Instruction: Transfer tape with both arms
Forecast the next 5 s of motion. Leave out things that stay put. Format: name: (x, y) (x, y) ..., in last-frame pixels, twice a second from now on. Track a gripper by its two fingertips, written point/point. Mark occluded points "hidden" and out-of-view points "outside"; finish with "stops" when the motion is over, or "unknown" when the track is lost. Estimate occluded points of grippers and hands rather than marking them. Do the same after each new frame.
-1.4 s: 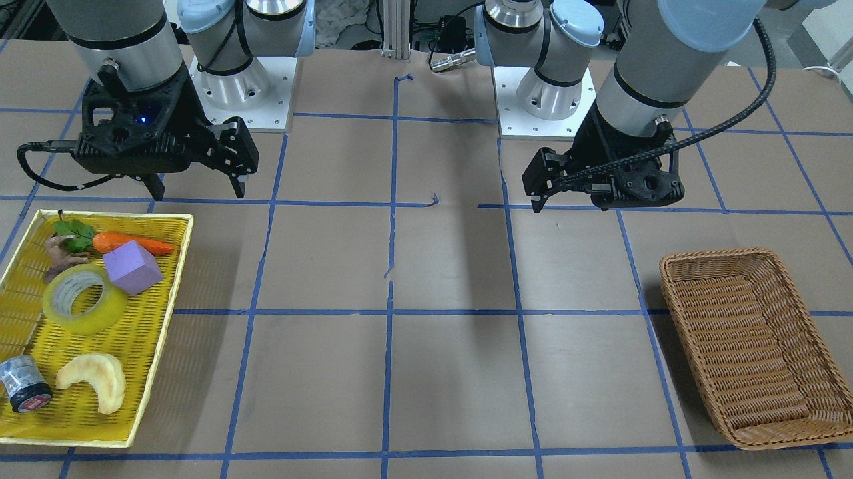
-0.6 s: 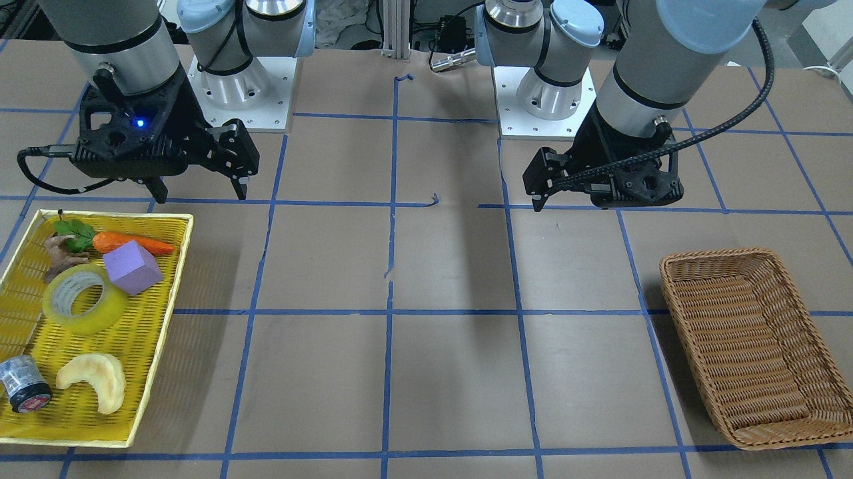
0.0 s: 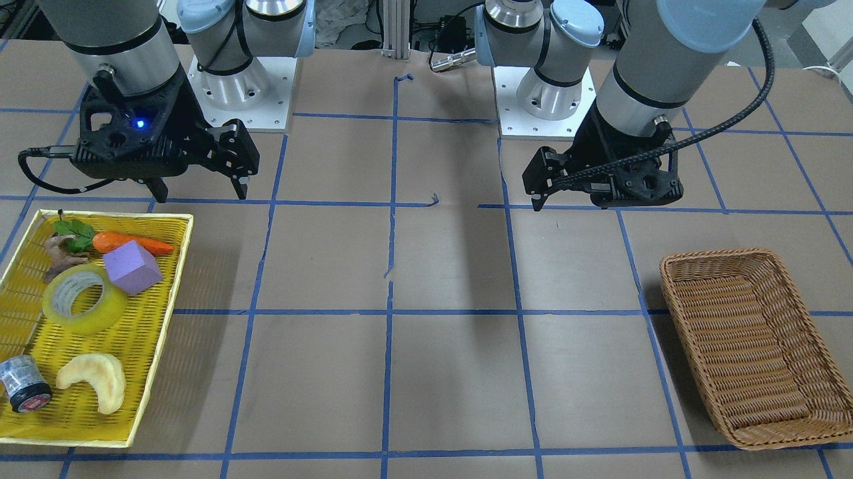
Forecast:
yellow tape roll: (84, 298) (84, 298) (84, 298) (84, 298) (84, 298) (84, 298) (87, 304) (92, 312) (112, 322) (229, 340) (345, 358)
robot's right gripper: (241, 193)/(169, 196) (231, 196)/(158, 198) (175, 200)/(100, 205) (71, 223)/outside (42, 278)/outside (72, 298)/(25, 322) (66, 307)/(53, 314) (32, 315)/(18, 322) (92, 333)/(76, 339) (250, 352)/(236, 356) (349, 369)/(336, 371)

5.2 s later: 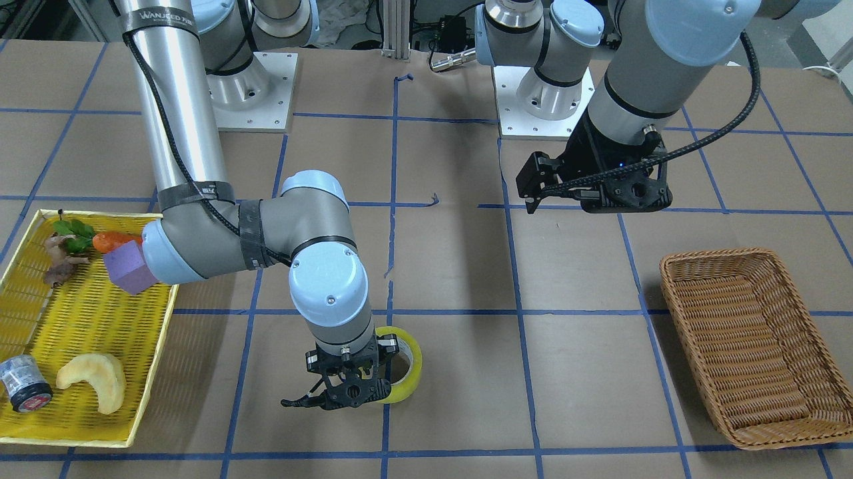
yellow tape roll: (389, 365) (389, 365) (389, 365) (389, 365) (389, 365) (389, 365) (389, 365) (389, 365) (389, 365) (395, 363) (457, 351)
robot's left gripper: (591, 207)/(531, 209) (591, 207)/(531, 209) (591, 208)/(531, 210) (584, 217)/(523, 217) (519, 251)/(458, 244) (471, 314)/(414, 305) (458, 355)/(404, 347) (442, 372)/(391, 365) (439, 372)/(393, 367) (422, 370)/(410, 368) (467, 367)/(454, 365)
robot's right gripper: (363, 367)/(351, 369) (376, 363)/(352, 369) (380, 339)/(323, 351) (294, 266)/(224, 270) (248, 194)/(177, 192) (252, 186)/(182, 184) stops

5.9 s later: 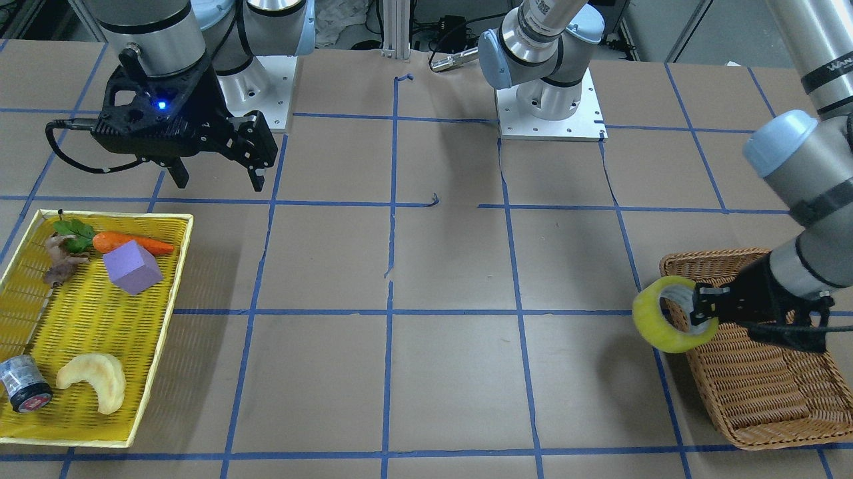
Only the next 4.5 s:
yellow tape roll: (674, 314) (703, 317) (733, 320) (740, 321) stops
robot's left gripper: (702, 323)/(690, 321) (768, 309)/(757, 306) (776, 331)/(760, 328) (771, 341)/(720, 336) (677, 307)/(624, 309) (601, 242)/(544, 242) (593, 204)/(534, 202) (598, 200)/(538, 198) (603, 201)/(543, 200) (607, 200)/(547, 200)

